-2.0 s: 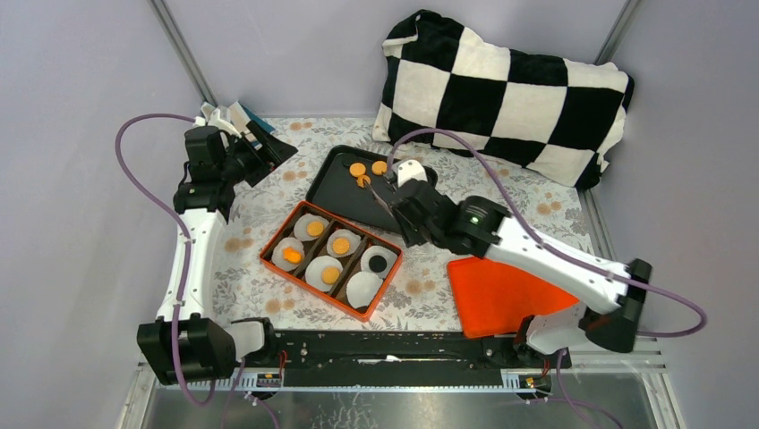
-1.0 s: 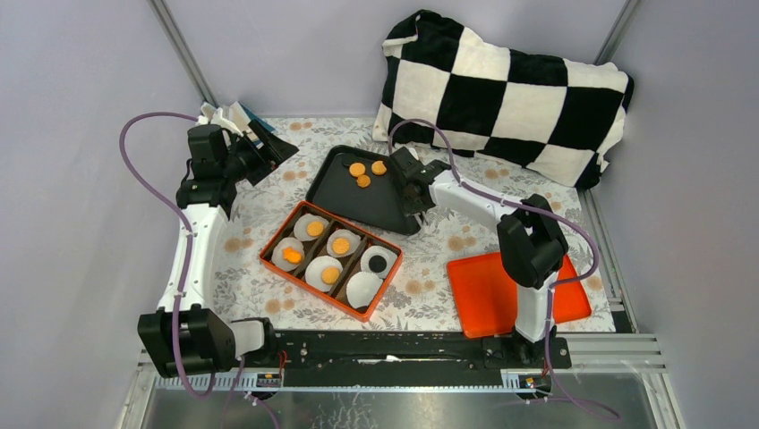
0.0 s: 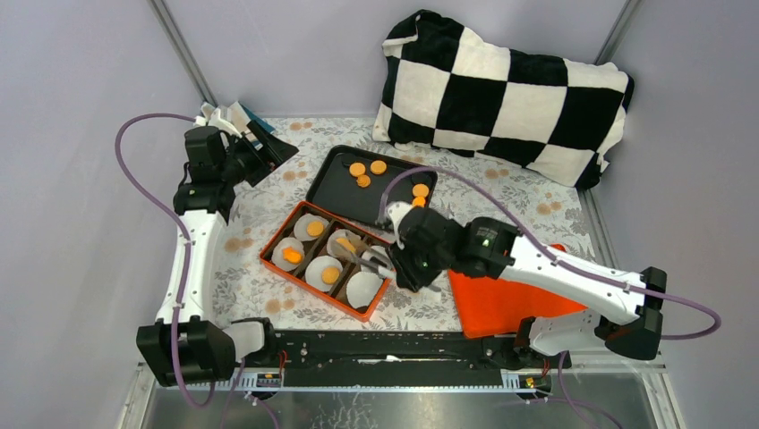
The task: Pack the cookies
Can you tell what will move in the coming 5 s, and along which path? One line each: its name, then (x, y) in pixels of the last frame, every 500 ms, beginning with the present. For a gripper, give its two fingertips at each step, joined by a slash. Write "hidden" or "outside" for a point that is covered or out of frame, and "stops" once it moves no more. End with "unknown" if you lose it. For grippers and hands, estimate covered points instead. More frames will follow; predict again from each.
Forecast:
metal tongs: (388, 265) (394, 285) (398, 302) (401, 313) (404, 322) (401, 314) (427, 236) (445, 199) (452, 194) stops
round orange cookie: (346, 244) (357, 266) (365, 286) (361, 289) stops
robot's left gripper: (278, 163)/(297, 147) (277, 163)/(297, 148) (280, 164)/(302, 148) (283, 164)/(304, 149) (285, 164)/(306, 149) (285, 164)/(306, 149) (302, 167)/(323, 154) (312, 168)/(335, 157) (313, 171)/(336, 159) (317, 172)/(341, 161) (329, 177)/(354, 168)
robot's right gripper: (400, 280)/(408, 273) (416, 311)/(424, 304) (411, 317)/(420, 308) (414, 307)/(416, 306) (413, 314)/(421, 306) (417, 312)/(417, 312) (432, 225)/(432, 225) (457, 197)/(457, 197) (457, 198)/(473, 198) (465, 177)/(486, 179) (458, 298)/(479, 296)

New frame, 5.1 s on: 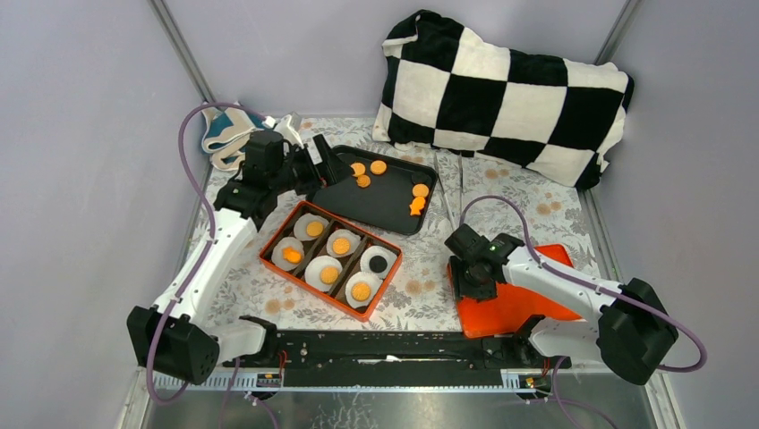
orange box lid: (517, 290) (516, 290) (497, 277) (461, 252) (465, 246) (474, 238) (468, 220) (454, 195) (454, 194) (455, 204) (452, 204)
robot's left gripper: (328, 178)/(354, 170) (329, 185)/(354, 177) (363, 202)/(386, 198) (399, 218)/(420, 217) (422, 237)/(430, 237) (430, 231)/(432, 231) (436, 208)/(439, 208) (425, 212)/(428, 212) (424, 213)/(427, 213) (423, 214)/(426, 214) (417, 205)/(428, 202)
robot's right gripper: (457, 301)/(476, 300) (453, 312)/(461, 311) (439, 291)/(439, 291) (416, 283)/(416, 283) (415, 276)/(415, 276) (409, 253)/(421, 246) (418, 262)/(435, 249) (432, 247)/(443, 241) (425, 245)/(443, 236) (419, 241)/(435, 234) (432, 233)/(435, 232)

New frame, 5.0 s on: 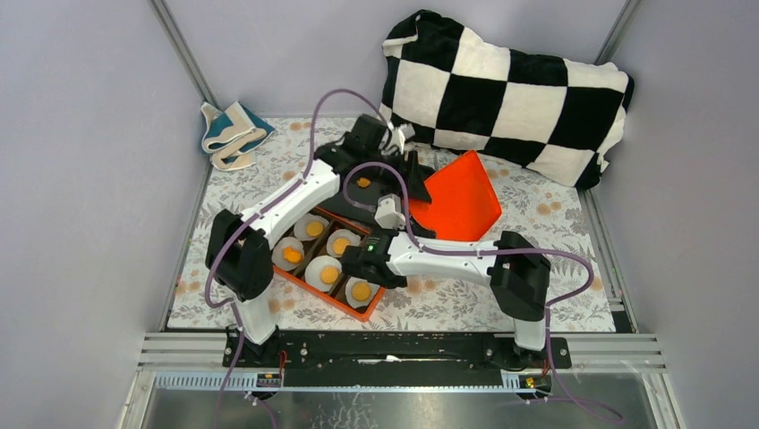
round orange cookie: (361, 290) (361, 290) (361, 290) (364, 292) (387, 291) (403, 290) (403, 290) (409, 279) (419, 258) stops
orange box lid: (452, 204) (453, 207) (468, 156) (477, 158) (480, 166) (485, 173) (494, 174) (496, 177) (468, 181) (402, 185) (356, 204)
orange box with paper cups: (331, 260) (331, 260) (331, 260) (336, 261) (355, 262) (369, 263) (369, 263) (372, 256) (379, 244) stops
robot's left gripper: (416, 200)/(429, 197) (378, 139)/(378, 139) (368, 240)/(368, 240) (391, 273)/(391, 273) (429, 246)/(429, 246) (416, 216)/(416, 216) (423, 241)/(423, 241) (423, 235)/(423, 235) (419, 208)/(419, 208) (378, 142)/(378, 142) (349, 174)/(349, 174)
robot's right gripper: (431, 232)/(435, 231) (433, 219)/(438, 218) (467, 173)/(472, 173) (476, 177)/(481, 177) (478, 185)/(483, 184) (481, 191)/(486, 191) (487, 192)/(493, 192) (493, 198)/(499, 198) (485, 198)/(490, 198) (411, 202)/(415, 200) (388, 193)/(388, 195)

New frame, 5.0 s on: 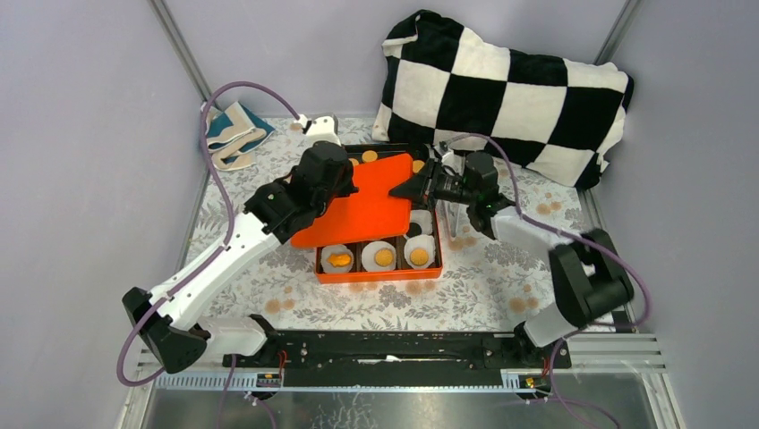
orange box lid: (356, 203) (356, 227) (369, 238) (374, 232) (380, 232) (383, 233) (391, 235) stops
robot's left gripper: (350, 173)/(350, 173) (349, 187)/(349, 187) (355, 200)/(355, 200) (361, 203)/(361, 203) (361, 234)/(361, 234) (360, 245)/(360, 245) (363, 246)/(363, 246) (352, 224)/(352, 224) (376, 193)/(376, 193) (385, 195)/(385, 195) (310, 164)/(310, 164)
robot's right gripper: (388, 192)/(389, 194) (402, 217)/(402, 219) (408, 224)/(409, 226) (419, 225)/(419, 227) (424, 224)/(425, 226) (424, 217)/(434, 226) (442, 213)/(460, 222) (458, 220)/(476, 228) (471, 248)/(471, 248) (455, 275)/(455, 275) (462, 240)/(462, 240)

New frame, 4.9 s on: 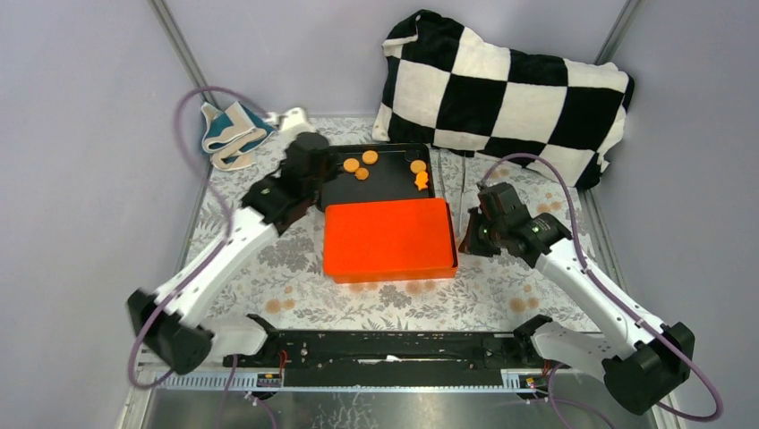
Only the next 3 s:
metal tongs: (454, 194) (454, 194) (459, 192) (462, 192) (468, 191) stops
orange box lid: (389, 238) (389, 238) (402, 239) (408, 239) (417, 239) stops
orange box with paper cups: (393, 243) (393, 243) (403, 243) (409, 243) (417, 243) stops
robot's left gripper: (331, 157)/(331, 157) (292, 236)/(292, 236) (332, 254)/(332, 254) (340, 256)/(340, 256) (350, 247)/(350, 247) (355, 244)/(355, 244) (330, 214)/(330, 214)
robot's right gripper: (460, 249)/(460, 249) (477, 229)/(477, 229) (463, 244)/(463, 244) (472, 233)/(472, 233) (464, 216)/(464, 216) (466, 234)/(466, 234) (467, 200)/(468, 201)

